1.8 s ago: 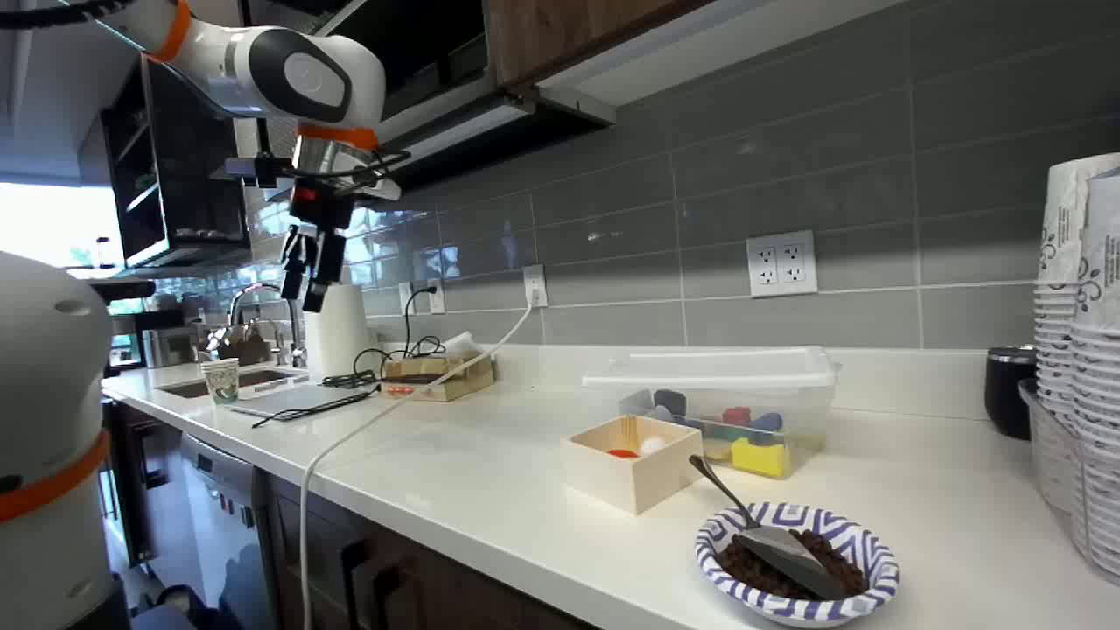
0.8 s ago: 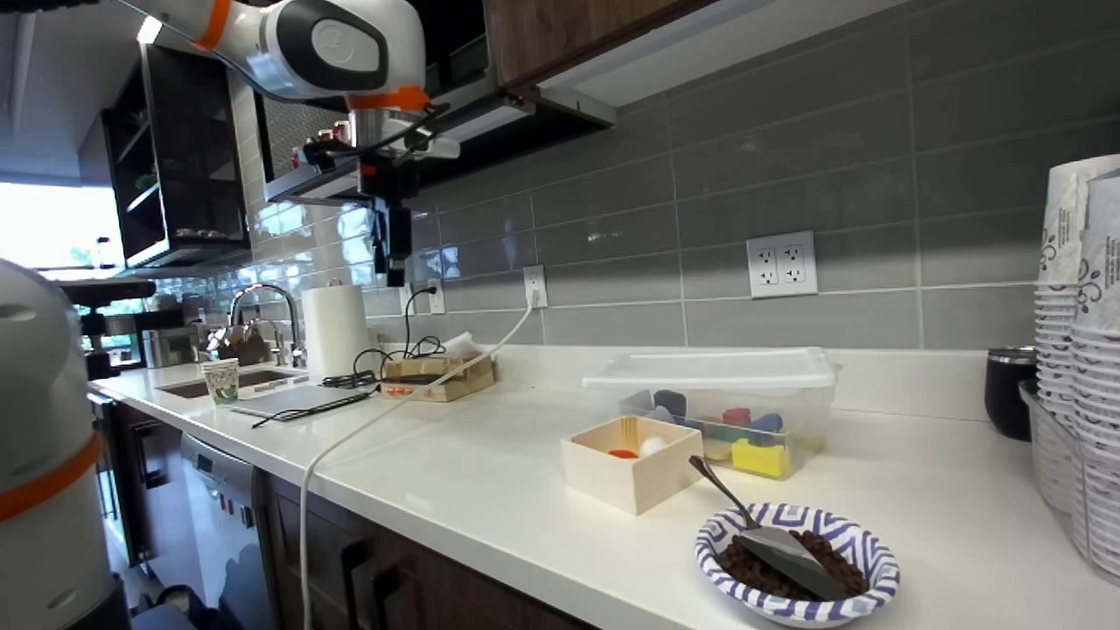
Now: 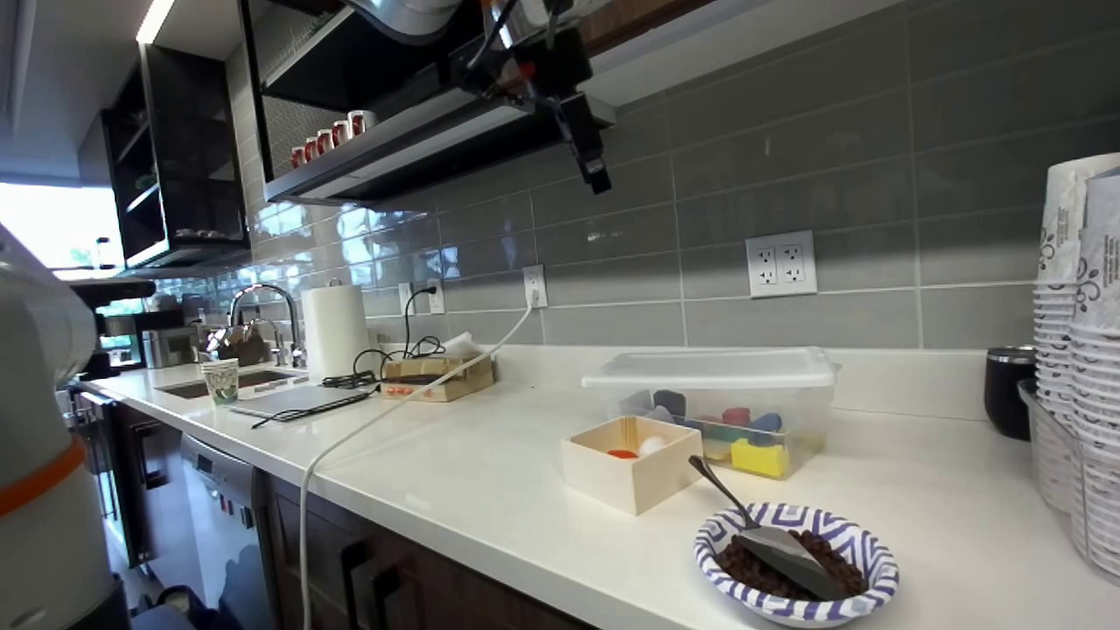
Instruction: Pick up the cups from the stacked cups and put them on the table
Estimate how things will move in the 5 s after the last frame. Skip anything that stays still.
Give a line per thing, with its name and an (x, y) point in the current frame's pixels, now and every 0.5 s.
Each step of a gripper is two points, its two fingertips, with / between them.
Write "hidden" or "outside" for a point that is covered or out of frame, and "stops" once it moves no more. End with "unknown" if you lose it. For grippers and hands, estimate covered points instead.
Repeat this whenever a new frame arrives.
gripper: (607, 191)/(597, 183) (741, 130)/(729, 130) (889, 136)/(864, 141) (1010, 158)/(978, 150) outside outside outside (1113, 124)/(1091, 107) (1056, 132)/(1038, 105) (1026, 143)/(1021, 120) (1023, 165)/(1029, 142)

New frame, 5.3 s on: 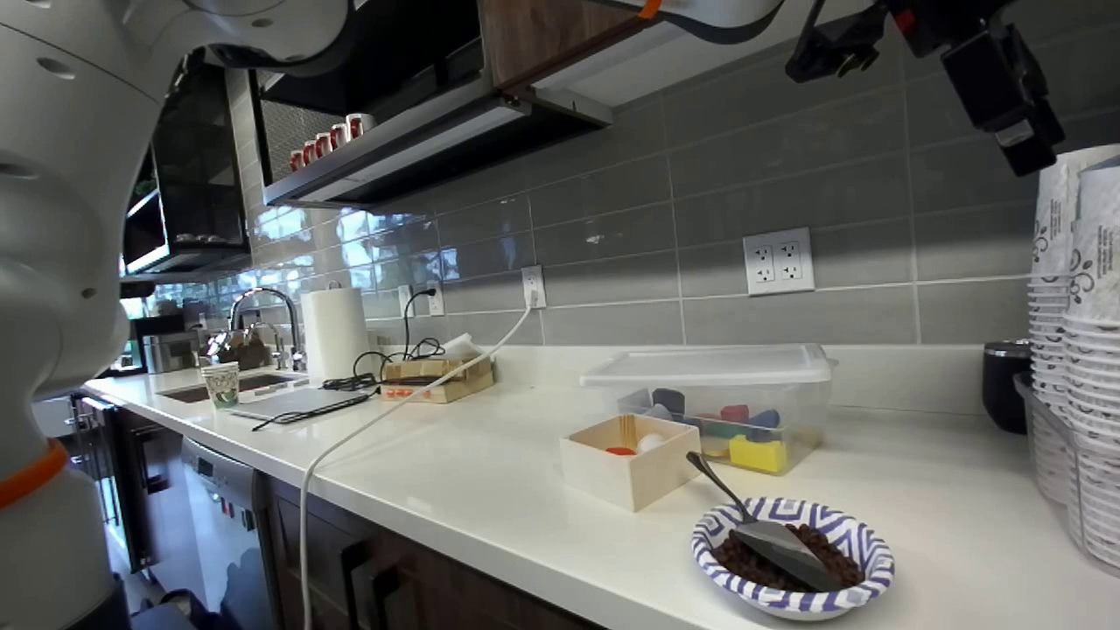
short stack of patterned paper cups: (1109, 273) (1109, 273) (1109, 273) (1109, 273) (1105, 221) (1101, 166) (1034, 198) (962, 236) (898, 278) (890, 345) (881, 412)
gripper: (1045, 167)/(1052, 147) (1070, 186)/(1068, 158) (1096, 207)/(1091, 176) outside outside outside/(1114, 103) (1002, 31)/(996, 26) (892, 87)/(890, 80) (884, 256)/(886, 235) (878, 371)/(879, 342) (866, 404)/(870, 363)

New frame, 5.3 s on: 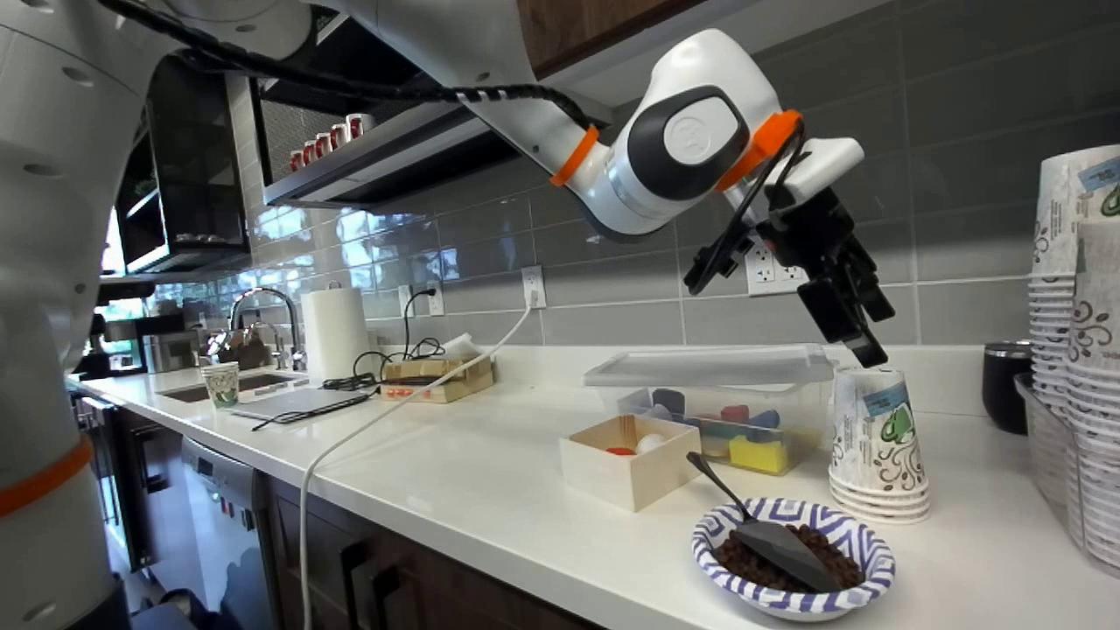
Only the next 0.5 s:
gripper: (877, 362)/(883, 320) (792, 294)/(807, 257)

